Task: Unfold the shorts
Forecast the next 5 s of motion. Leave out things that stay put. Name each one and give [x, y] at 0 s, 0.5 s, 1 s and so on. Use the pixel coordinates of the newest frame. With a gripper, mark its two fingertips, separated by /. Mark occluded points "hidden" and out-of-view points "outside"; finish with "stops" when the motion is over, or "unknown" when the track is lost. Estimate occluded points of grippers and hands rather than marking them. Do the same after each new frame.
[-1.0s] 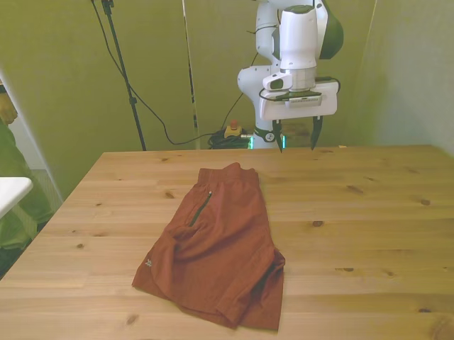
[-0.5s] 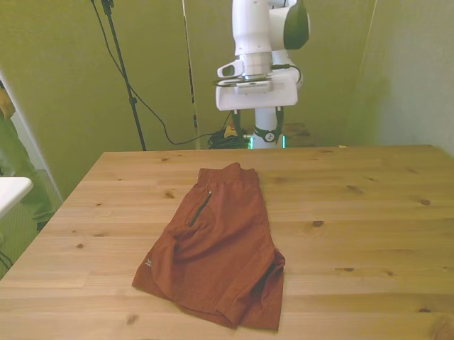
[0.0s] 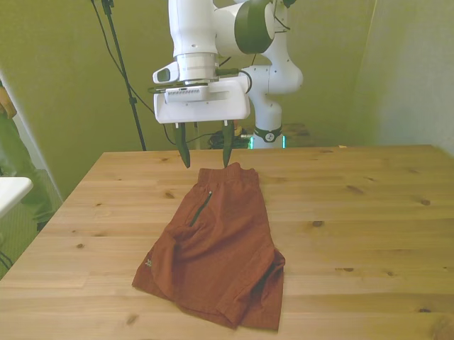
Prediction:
rust-brown shorts: [221, 254] [221, 254] [221, 254] [221, 254] [221, 254] [221, 254] [220, 255] [223, 254] [239, 247] [260, 251] [260, 253]
gripper: [196, 154]/[228, 154] [164, 183]/[195, 186] [137, 227]/[161, 235] [151, 246]/[175, 255] [160, 253]/[180, 260] [164, 259]/[172, 262] [168, 251]/[168, 251] [240, 214]/[240, 214] [339, 202]/[339, 202] [383, 224]/[383, 224] [370, 216]/[377, 215]

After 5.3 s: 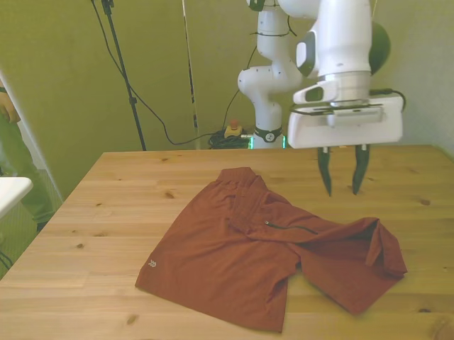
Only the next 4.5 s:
rust-brown shorts: [260, 254] [260, 254] [260, 254] [260, 254] [260, 254] [260, 254] [258, 255] [262, 249] [278, 232] [283, 228]
gripper: [332, 192]/[350, 191] [240, 179]/[272, 177] [214, 211]/[248, 203] [218, 225]/[250, 215] [225, 225]/[252, 217] [233, 224]/[247, 220] [241, 220]/[242, 220] [283, 179]/[283, 179] [312, 153]/[312, 153] [315, 153]/[315, 153]

